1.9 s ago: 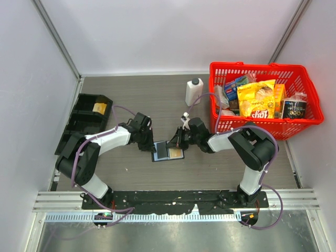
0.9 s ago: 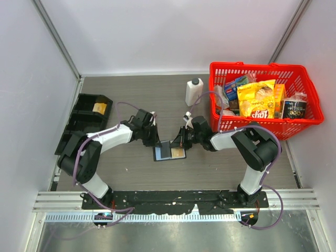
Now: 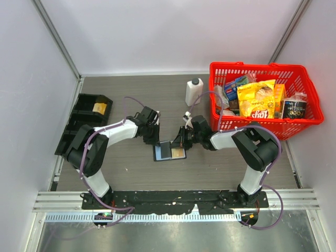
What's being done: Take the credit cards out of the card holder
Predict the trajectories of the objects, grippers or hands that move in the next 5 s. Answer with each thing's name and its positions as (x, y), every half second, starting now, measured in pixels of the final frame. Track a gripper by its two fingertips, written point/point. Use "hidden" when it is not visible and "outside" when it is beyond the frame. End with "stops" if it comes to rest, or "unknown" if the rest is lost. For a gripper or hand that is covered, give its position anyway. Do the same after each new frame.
robot's right gripper: (171, 146)/(171, 146) (170, 146)/(170, 146) (173, 144)/(173, 144) (170, 144)/(172, 145) (169, 144)/(170, 144) (171, 144)/(171, 144) (171, 145)/(172, 146) (172, 151)/(174, 152) (170, 152)/(171, 153) stops

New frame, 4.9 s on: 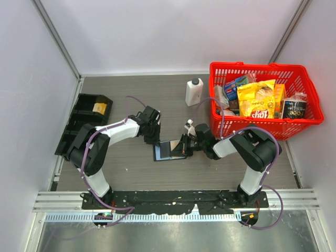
black credit card: (165, 150) (166, 150) (167, 150) (167, 150) (167, 150) (169, 150) (174, 150) (179, 148) (180, 142) (181, 142) (178, 141)
robot's left gripper: (160, 145)/(160, 145) (160, 145)/(160, 145) (160, 145)/(160, 145) (160, 145)/(160, 145) (160, 145)/(160, 145) (160, 145)/(160, 145) (159, 146)/(160, 146) (155, 135)/(167, 140) (166, 139)/(179, 152) (173, 138)/(185, 152) (167, 141)/(180, 154)
robot's right gripper: (171, 154)/(171, 154) (175, 155)/(175, 155) (174, 153)/(176, 154) (171, 145)/(174, 146) (171, 145)/(172, 146) (174, 146)/(175, 146) (180, 145)/(180, 146) (183, 142)/(183, 142) (184, 138)/(185, 138) (185, 140)/(185, 140) (183, 138)/(183, 138)

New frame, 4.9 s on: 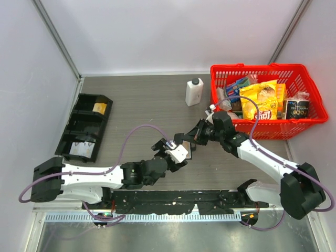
black credit card: (178, 141) (174, 140) (174, 141) (175, 143) (162, 130) (116, 116) (96, 120) hidden hidden hidden hidden
robot's left gripper: (168, 140)/(181, 154) (164, 145)/(176, 157) (171, 147)/(175, 153) (172, 148)/(172, 148) (160, 138)/(160, 138) (116, 122)/(116, 122) (97, 126)/(97, 126) (95, 122)/(95, 122) (90, 128)/(95, 121) (105, 121)/(119, 113) (162, 132)/(176, 134)
robot's right gripper: (183, 138)/(183, 138) (179, 137)/(179, 138) (178, 138)/(178, 138) (178, 137)/(179, 138) (174, 122)/(180, 124) (177, 119)/(188, 117) (184, 123)/(195, 118) (188, 130)/(199, 122) (189, 131)/(200, 122) (186, 132)/(198, 126) (187, 133)/(196, 130)

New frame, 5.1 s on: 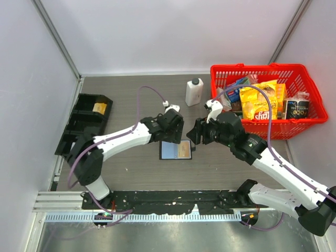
black card holder with blue sleeves: (175, 150) (175, 150) (166, 152) (162, 154) stops
gold credit card: (184, 150) (183, 150) (174, 152) (170, 153) stops
robot's left gripper: (165, 136)/(178, 139) (164, 148)/(174, 151) (150, 152)/(160, 155) (151, 145)/(159, 145) (158, 154)/(162, 153) (151, 155)/(155, 154) stops
robot's right gripper: (187, 135)/(196, 131) (187, 139)/(195, 137) (180, 145)/(187, 144) (174, 150)/(177, 150) (171, 153)/(175, 153) (171, 156)/(176, 155) (170, 155)/(175, 155) (170, 154)/(175, 153) (171, 154)/(176, 154) (169, 154)/(174, 153) (166, 154)/(171, 153)

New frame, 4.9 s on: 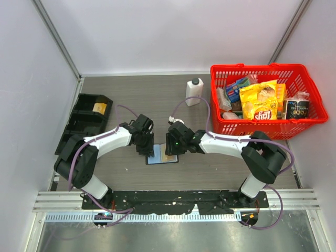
gold credit card: (167, 152) (164, 152) (160, 152) (157, 153) (156, 154) (156, 154) (158, 154) (157, 154) stops
robot's left gripper: (151, 156)/(154, 155) (151, 156)/(154, 155) (150, 156)/(154, 156) (143, 153)/(148, 152) (146, 152)/(157, 150) (150, 152)/(162, 149) (155, 153)/(167, 151) (164, 151)/(176, 148) (152, 140)/(162, 136) (143, 154)/(153, 152) (146, 155)/(151, 154)
robot's right gripper: (166, 154)/(171, 153) (160, 153)/(165, 152) (158, 155)/(163, 154) (151, 155)/(159, 153) (162, 153)/(171, 150) (171, 155)/(178, 154) (171, 155)/(178, 154) (176, 154)/(182, 153) (170, 150)/(176, 149) (162, 153)/(166, 152) (159, 152)/(163, 153)

